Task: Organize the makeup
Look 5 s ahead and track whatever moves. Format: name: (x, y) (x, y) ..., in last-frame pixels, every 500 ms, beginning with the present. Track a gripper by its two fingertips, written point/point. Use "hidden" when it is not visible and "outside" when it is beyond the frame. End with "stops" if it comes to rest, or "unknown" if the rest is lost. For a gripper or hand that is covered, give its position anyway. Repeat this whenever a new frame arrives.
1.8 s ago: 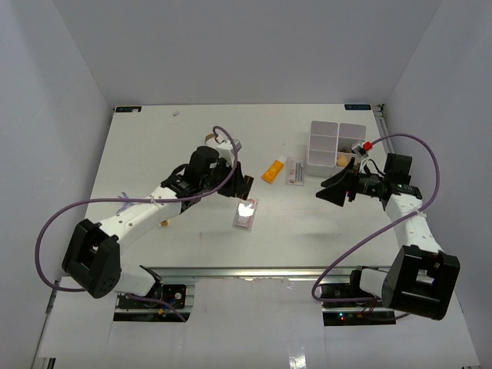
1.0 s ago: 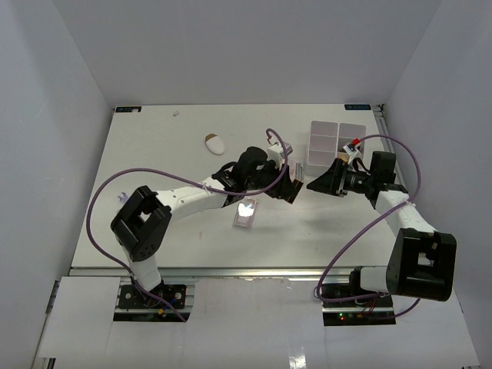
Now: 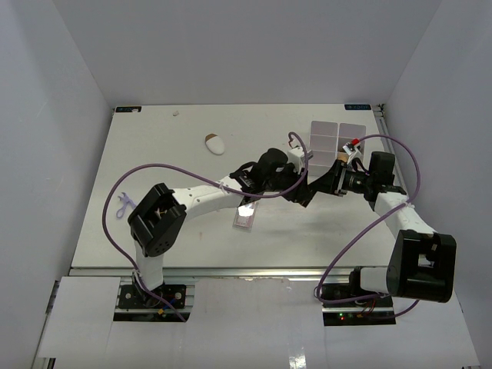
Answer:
black lipstick with gold trim: (307, 197) (314, 191) hidden hidden (320, 181) (335, 153) (347, 133) (355, 126) (359, 127) hidden hidden
robot's left gripper: (308, 194)/(312, 197) (310, 193)/(315, 197) (309, 192)/(315, 196) (301, 186)/(321, 201) (270, 195)/(290, 211) (221, 197)/(244, 212) (217, 196)/(241, 209) (216, 196)/(240, 209) (216, 196)/(240, 209) (213, 196)/(237, 207) (197, 198)/(220, 199)
robot's right gripper: (308, 185)/(312, 186) (310, 184)/(314, 185) (311, 185)/(314, 185) (311, 185)/(313, 186) (317, 176)/(321, 176) (336, 139)/(341, 139) (350, 121)/(356, 122) (361, 116)/(366, 117) (364, 117)/(369, 119) (365, 115)/(375, 118) (347, 128)/(362, 125)

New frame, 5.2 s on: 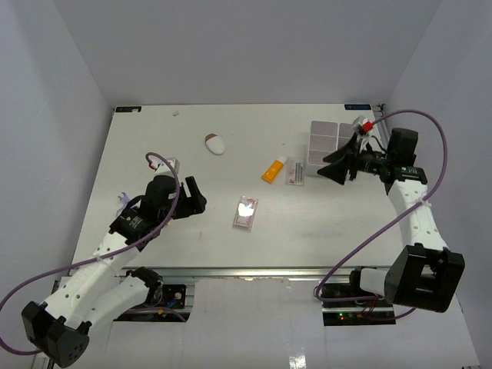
black and gold lipstick: (163, 214) (163, 214) (163, 214) (165, 214) (181, 206) (248, 182) (266, 182) (281, 183) (298, 173) (315, 159) (340, 138)
robot's left gripper: (183, 204)/(204, 199) (160, 215)/(180, 205) (155, 215)/(174, 208) (161, 212)/(168, 210) (179, 203)/(184, 201) (247, 178)/(250, 178) (276, 181)/(278, 183) (284, 179)/(286, 181) (278, 179)/(287, 186) (245, 158)/(265, 168) (216, 184)/(238, 196)
robot's right gripper: (318, 170)/(323, 159) (317, 191)/(320, 178) (320, 193)/(324, 179) (321, 192)/(325, 179) (320, 196)/(323, 183) (296, 208)/(294, 194) (285, 201)/(280, 188) (280, 195)/(279, 192) (281, 193)/(280, 190) (301, 178)/(304, 173) (345, 146)/(350, 142)

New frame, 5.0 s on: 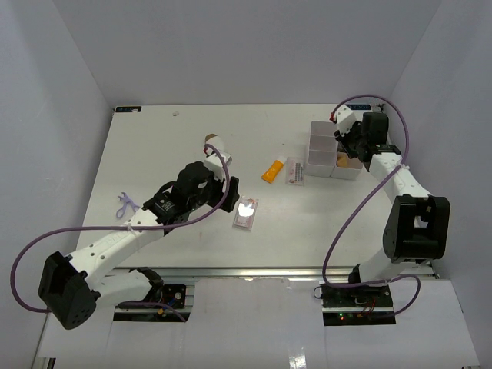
shiny pink makeup case: (245, 213) (245, 213) (245, 213) (245, 213) (245, 213) (245, 213) (245, 213) (245, 213) (246, 214) (250, 214) (276, 212)
robot's left gripper: (216, 184)/(238, 196) (215, 183)/(238, 194) (215, 183)/(238, 194) (216, 183)/(238, 195) (217, 184)/(239, 196) (226, 197)/(246, 209) (222, 207)/(244, 212) (232, 210)/(255, 216) (235, 212)/(258, 219) (241, 213)/(258, 218) (261, 215)/(277, 223)
robot's right gripper: (345, 146)/(350, 142) (355, 130)/(360, 126) (357, 131)/(362, 126) (356, 135)/(365, 127) (352, 135)/(363, 126) (312, 182)/(324, 167) (312, 189)/(327, 177) (314, 185)/(331, 175) (315, 185)/(331, 175) (314, 189)/(329, 179) (312, 192)/(325, 182)

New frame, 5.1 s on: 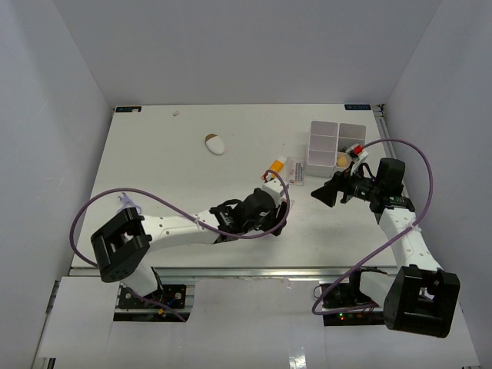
shiny pink makeup case: (283, 211) (295, 208) (302, 203) (305, 192) (311, 155) (321, 128) (329, 117) (325, 122) hidden hidden hidden
robot's left gripper: (268, 212)/(284, 221) (285, 206)/(300, 218) (293, 198)/(308, 211) (287, 196)/(308, 213) (243, 184)/(266, 199) (218, 194)/(242, 207) (216, 193)/(240, 205) (217, 194)/(241, 206) (218, 194)/(241, 207) (225, 197)/(247, 209) (260, 192)/(283, 198)
robot's right gripper: (311, 192)/(324, 184) (302, 195)/(311, 189) (300, 195)/(303, 194) (302, 185)/(303, 184) (313, 150)/(315, 148) (320, 124)/(323, 122) (329, 116)/(332, 113) (326, 121)/(328, 118) (324, 126)/(331, 116) (323, 132)/(334, 120) (316, 181)/(331, 170)

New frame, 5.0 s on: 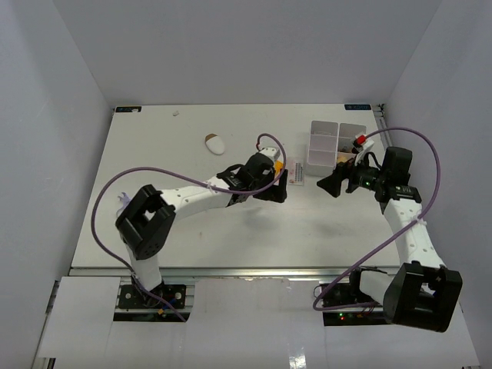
clear false eyelash case: (295, 171) hidden hidden hidden hidden hidden hidden hidden hidden hidden (287, 202)
robot's left gripper: (263, 191)/(285, 196) (287, 182)/(310, 189) (286, 178)/(307, 185) (286, 176)/(306, 182) (285, 176)/(303, 180) (274, 185)/(292, 189) (268, 204)/(287, 210) (268, 202)/(291, 209) (269, 201)/(287, 206) (262, 211)/(280, 216) (272, 209)/(288, 218)
robot's right gripper: (317, 181)/(333, 171) (344, 178)/(361, 172) (343, 180)/(358, 173) (343, 181)/(358, 174) (344, 181)/(359, 174) (343, 182)/(358, 175) (343, 183)/(357, 176) (343, 182)/(358, 175) (343, 182)/(358, 175) (336, 186)/(348, 179) (305, 189)/(312, 185)

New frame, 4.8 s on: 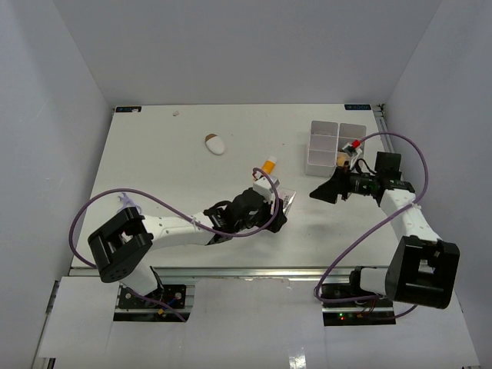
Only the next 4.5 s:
clear false eyelash case: (285, 202) (292, 200) (296, 199) (299, 199) (300, 186) (316, 152) (319, 122) (329, 120) (329, 122) (326, 127)
robot's left gripper: (270, 210)/(286, 218) (276, 209)/(291, 219) (282, 206)/(298, 216) (282, 207)/(298, 218) (273, 201)/(293, 215) (223, 194)/(248, 207) (212, 201)/(237, 213) stops
robot's right gripper: (310, 193)/(318, 188) (296, 192)/(302, 190) (295, 193)/(299, 193) (296, 193)/(297, 193) (300, 178)/(300, 177) (313, 148)/(315, 145) (320, 118)/(323, 115) (329, 120)/(332, 117) (330, 119)/(332, 116) (328, 126)/(330, 123)

